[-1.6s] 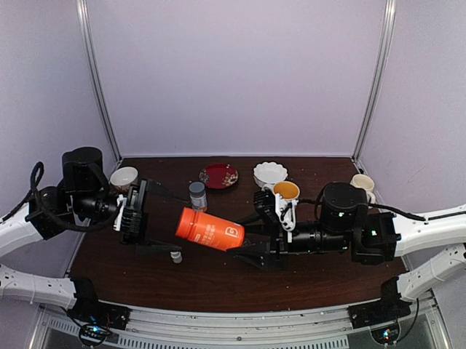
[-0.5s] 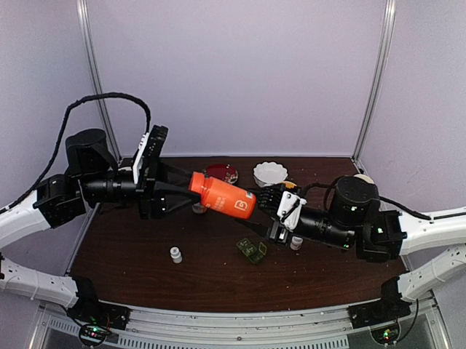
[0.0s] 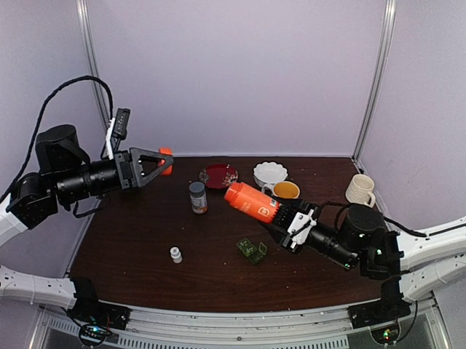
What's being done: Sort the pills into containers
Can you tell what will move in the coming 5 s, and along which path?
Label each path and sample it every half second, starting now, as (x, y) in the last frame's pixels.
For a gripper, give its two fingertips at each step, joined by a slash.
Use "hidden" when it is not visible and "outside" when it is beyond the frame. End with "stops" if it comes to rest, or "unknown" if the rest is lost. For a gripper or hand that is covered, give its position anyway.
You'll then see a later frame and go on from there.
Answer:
orange pill bottle: (253, 202) (268, 223) (281, 243) (282, 254) (282, 261) (282, 262) (282, 266) (282, 264) (278, 256) (276, 251) (275, 251)
orange bottle cap: (165, 161) hidden hidden (209, 255) stops
left gripper: (171, 161)/(173, 159) (196, 204)/(191, 208) (217, 239)/(207, 249) (228, 237)/(217, 252) (246, 224)/(237, 234) (249, 229)/(240, 237) (246, 238)/(238, 244) (243, 246)/(234, 253) (244, 244)/(236, 252) stops
right gripper: (271, 200)/(258, 220) (286, 223)/(273, 242) (298, 244)/(285, 262) (298, 256)/(286, 272) (299, 262)/(287, 277) (299, 264)/(287, 279) (299, 267)/(287, 282) (297, 265)/(285, 279) (293, 255)/(281, 269) (290, 249)/(278, 262) (289, 249)/(276, 262)

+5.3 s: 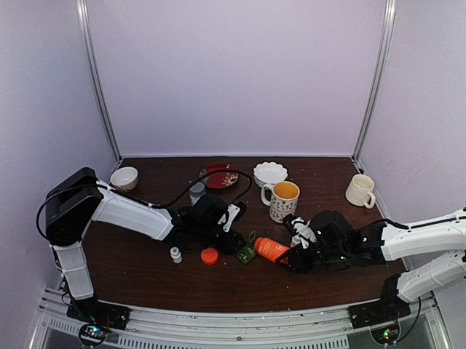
right gripper: (288, 248)/(275, 262) (287, 246)/(275, 260) (285, 244)/(273, 259) (286, 243)/(274, 257) (284, 243)/(272, 257) (282, 242)/(271, 257) (282, 240)/(270, 255) (282, 239)/(271, 254) (285, 243)/(274, 257) stops

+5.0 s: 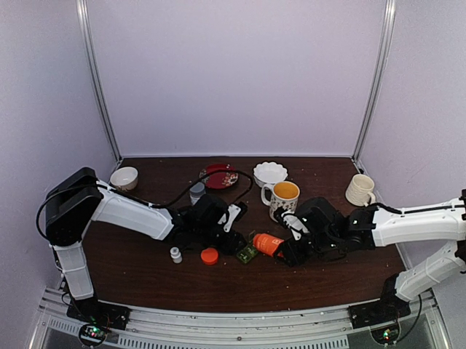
orange pill bottle: (271, 246) (272, 247) (273, 248) (272, 248) (278, 240) (319, 191) (354, 152) (354, 157) (349, 161) (344, 163) (338, 165)
left gripper: (246, 244)/(239, 252) (246, 244)/(239, 252) (246, 244)/(239, 252) (246, 244)/(239, 252) (243, 242)/(235, 251) (234, 238)/(223, 252) (227, 239)/(216, 256) (221, 248)/(211, 262) (224, 250)/(215, 264) (228, 247)/(218, 263) (221, 237)/(210, 255)
right gripper: (285, 241)/(274, 255) (286, 243)/(275, 257) (287, 244)/(276, 259) (287, 244)/(275, 258) (294, 238)/(282, 252) (335, 198)/(318, 213) (368, 165)/(349, 181) (368, 169)/(349, 186) (363, 172)/(344, 189) (359, 173)/(340, 191) (353, 174)/(335, 192)

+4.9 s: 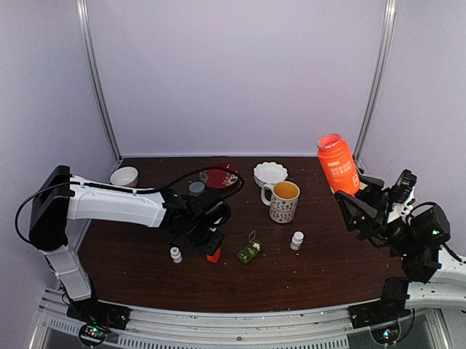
orange pill bottle: (339, 166) (336, 164) (333, 166) (332, 167) (329, 171) (307, 188) (289, 201) (273, 206) (261, 208) stops
orange bottle cap: (213, 254) (203, 254) (202, 255) (202, 255) (205, 249) (219, 219) (228, 202) (232, 199) stops
left gripper: (223, 238)/(212, 255) (214, 236)/(203, 254) (219, 247)/(209, 263) (217, 249)/(208, 263) (216, 243)/(208, 257) (225, 212)/(226, 222) (232, 195)/(236, 201) (236, 194)/(239, 197) (237, 191)/(240, 193) stops
right gripper: (354, 174)/(336, 193) (351, 173)/(333, 191) (349, 174)/(331, 193) (348, 175)/(330, 194) (345, 178)/(328, 197) (326, 192)/(310, 214) (309, 201)/(295, 225) (295, 203)/(281, 229) (282, 202)/(268, 230) stops

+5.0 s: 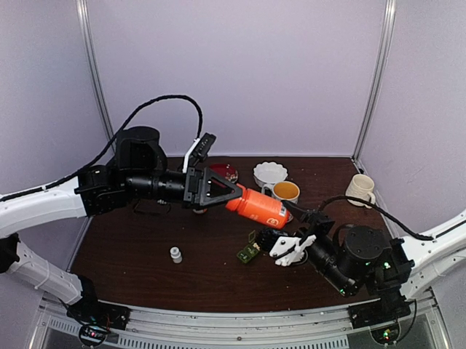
orange pill bottle: (260, 208) (264, 205) (267, 208) (265, 224) (262, 238) (264, 233) (277, 206) (267, 204) (253, 208) stops
orange bottle cap: (234, 198) (239, 195) (244, 195) (243, 211) (238, 227) (241, 224) (255, 194) (245, 194) (230, 200) (229, 201) (229, 204)
left gripper: (239, 190)/(242, 193) (242, 188)/(245, 190) (244, 187)/(247, 199) (247, 197)/(242, 224) (249, 212)/(236, 243) (241, 205)/(236, 238) (223, 165)/(235, 201) (222, 179)/(232, 190) (235, 198)/(239, 201) (234, 199)/(238, 202) (233, 201)/(237, 205)
right gripper: (282, 201)/(267, 228) (285, 201)/(272, 225) (286, 203)/(274, 229) (286, 221)/(276, 247) (284, 233)/(276, 260) (286, 228)/(277, 254) (296, 202)/(286, 229) (287, 199)/(276, 226) (274, 201)/(263, 228) (271, 202)/(261, 228) (270, 204)/(260, 229)

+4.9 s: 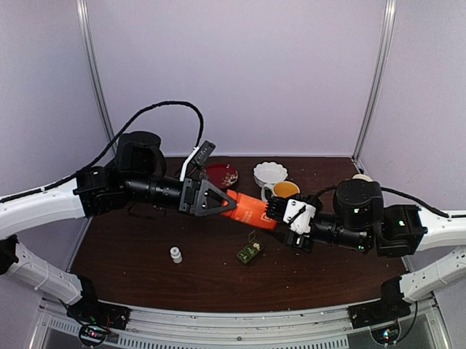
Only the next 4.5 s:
orange pill bottle: (251, 211) (253, 211) (251, 222) (249, 236) (249, 237) (258, 229) (261, 211) (255, 208) (249, 212) (246, 213)
orange bottle cap: (229, 204) (230, 204) (227, 214) (223, 228) (225, 229) (232, 223) (237, 204) (231, 201) (225, 206) (222, 207)
left gripper: (233, 201)/(237, 205) (234, 201)/(237, 206) (233, 205)/(232, 222) (233, 214)/(225, 240) (235, 216)/(224, 238) (224, 210)/(215, 252) (205, 173)/(218, 213) (215, 190)/(221, 194) (223, 199)/(228, 202) (226, 202)/(230, 205)
right gripper: (270, 204)/(260, 229) (271, 204)/(261, 229) (271, 214)/(262, 241) (272, 226)/(264, 255) (273, 227)/(265, 256) (280, 220)/(273, 249) (282, 203)/(273, 231) (276, 200)/(266, 227) (269, 203)/(260, 229) (265, 204)/(257, 230)

